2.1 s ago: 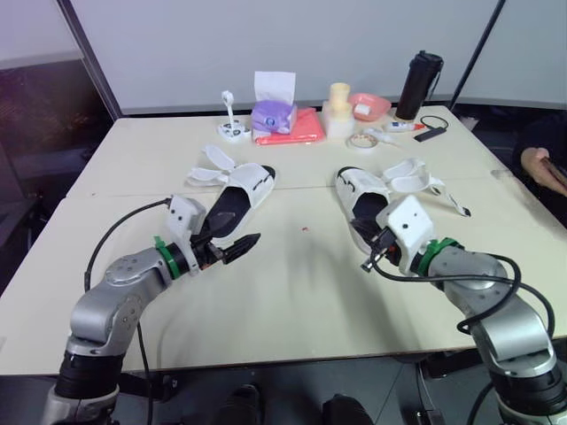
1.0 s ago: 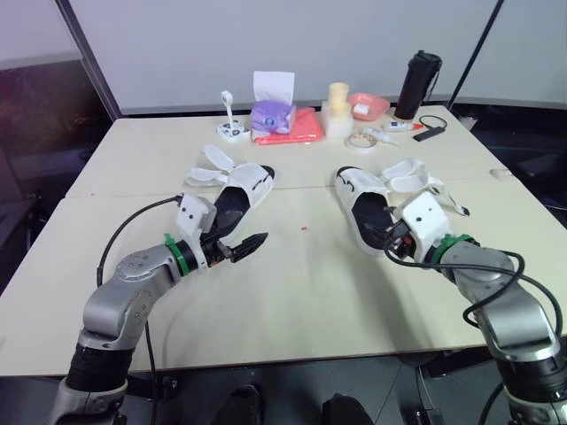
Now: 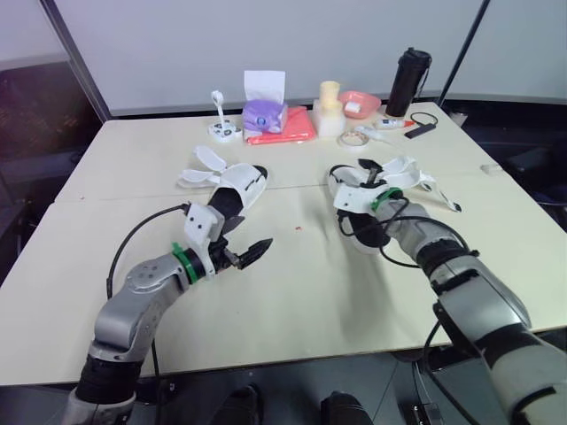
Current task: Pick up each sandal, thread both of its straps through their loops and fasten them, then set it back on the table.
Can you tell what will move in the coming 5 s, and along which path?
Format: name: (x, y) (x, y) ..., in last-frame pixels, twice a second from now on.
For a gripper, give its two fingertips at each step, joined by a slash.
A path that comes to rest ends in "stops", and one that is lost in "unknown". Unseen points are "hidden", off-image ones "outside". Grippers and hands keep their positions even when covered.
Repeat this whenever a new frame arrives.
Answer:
white sandal with black insole: (361, 205) (356, 202) (340, 237) (335, 247) (332, 248) (331, 249) (333, 249) stops
left gripper: (245, 218)/(273, 239) (245, 217)/(274, 238) (249, 208)/(275, 232) (252, 210)/(277, 236) (255, 215)/(279, 244) (260, 223)/(278, 248) (273, 239)/(277, 242) (299, 241)/(300, 245) (301, 245)/(301, 250) stops
right gripper: (341, 188)/(359, 159) (342, 182)/(348, 171) (321, 225)/(320, 219) (326, 240)/(320, 229) (340, 247)/(328, 228) (353, 250)/(341, 222) (360, 241)/(370, 201) (349, 221)/(371, 200) (323, 190)/(325, 188) (306, 158)/(308, 157) (315, 143)/(316, 142)

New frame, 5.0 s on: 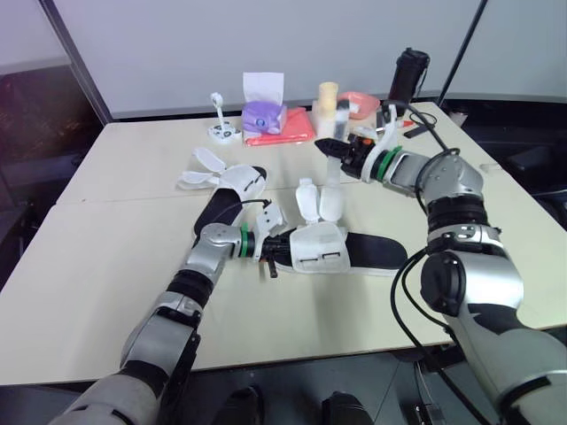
white sandal with black insole: (337, 250) (346, 259) (352, 268) (354, 270) (352, 267) (350, 261) stops
left gripper: (303, 244)/(303, 249) (307, 246)/(307, 250) (309, 246)/(309, 251) (311, 247)/(311, 251) (315, 255)/(314, 259) (320, 265)/(320, 270) (324, 268)/(324, 273) stops
right gripper: (315, 143)/(316, 142) (301, 243)/(303, 240) (336, 325)/(332, 298) (365, 341)/(363, 309) (380, 325)/(383, 296) (381, 312)/(387, 285) (381, 312)/(388, 287) (373, 301)/(382, 286) (362, 308)/(365, 305) (357, 274)/(359, 272) (348, 243)/(350, 241)

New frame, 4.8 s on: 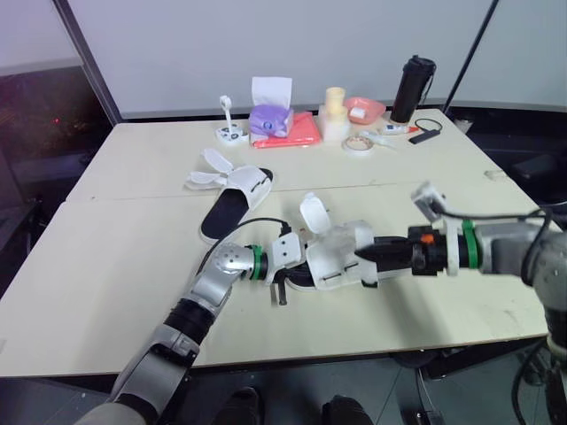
right gripper: (353, 253)/(356, 251) (339, 228)/(341, 226) (337, 233)/(338, 231) (334, 239)/(336, 237) (332, 241)/(334, 239) (331, 241)/(333, 239) (332, 243)/(334, 242) (334, 250)/(335, 247) (336, 259)/(338, 257) (357, 283)/(353, 260) (378, 311)/(377, 275)

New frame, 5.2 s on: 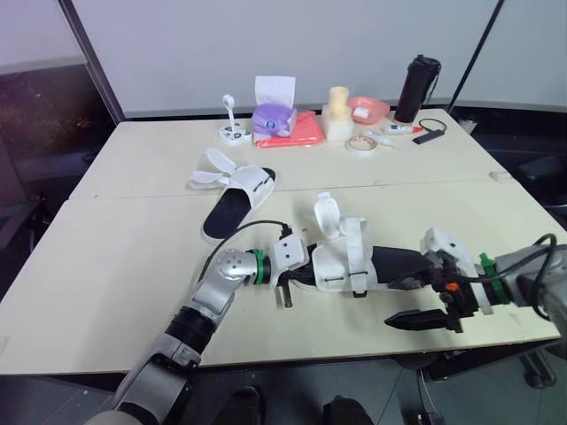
right gripper: (384, 321)/(387, 286) (358, 313)/(369, 288) (342, 305)/(354, 284) (346, 295)/(349, 291) (347, 329)/(350, 325) (354, 344)/(356, 340) (371, 340)/(371, 334) (365, 302)/(367, 298) (351, 269)/(353, 266) (345, 251)/(350, 244) (347, 236)/(356, 223)

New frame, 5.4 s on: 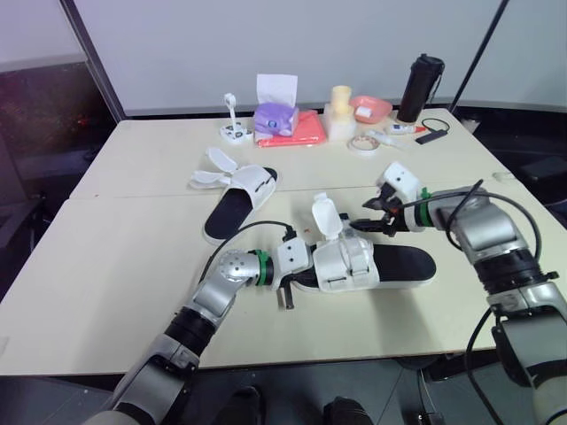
white sandal with black insole: (361, 265) (361, 265) (360, 265) (359, 265) (358, 264) (358, 263) (358, 264) (361, 273) (364, 279) (365, 280) (363, 272)
right gripper: (349, 225)/(361, 205) (335, 225)/(344, 211) (321, 225)/(326, 217) (308, 223)/(311, 221) (304, 214)/(307, 212) (300, 205)/(302, 203) (297, 208)/(298, 206) (296, 258)/(297, 255) (311, 331)/(311, 297) (361, 358)/(361, 308) (378, 333)/(385, 293)

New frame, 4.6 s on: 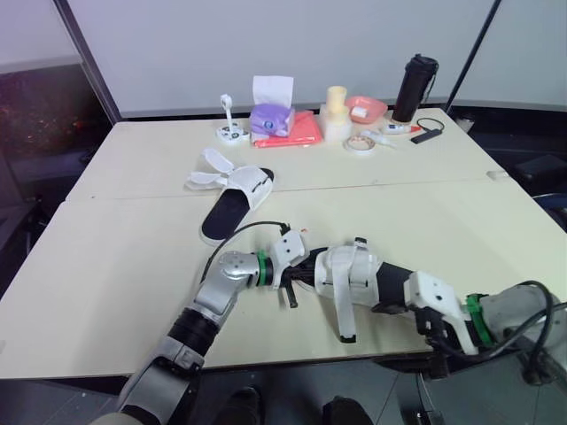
white sandal with black insole: (365, 280) (362, 270) (362, 267) stops
right gripper: (372, 359)/(371, 309) (380, 326)/(388, 290) (370, 322)/(377, 290) (358, 319)/(363, 301) (346, 305)/(349, 303) (336, 272)/(339, 270) (328, 256)/(331, 253) (329, 260)/(331, 258) (331, 261)/(333, 258) (332, 267)/(334, 265) (333, 275)/(335, 273)

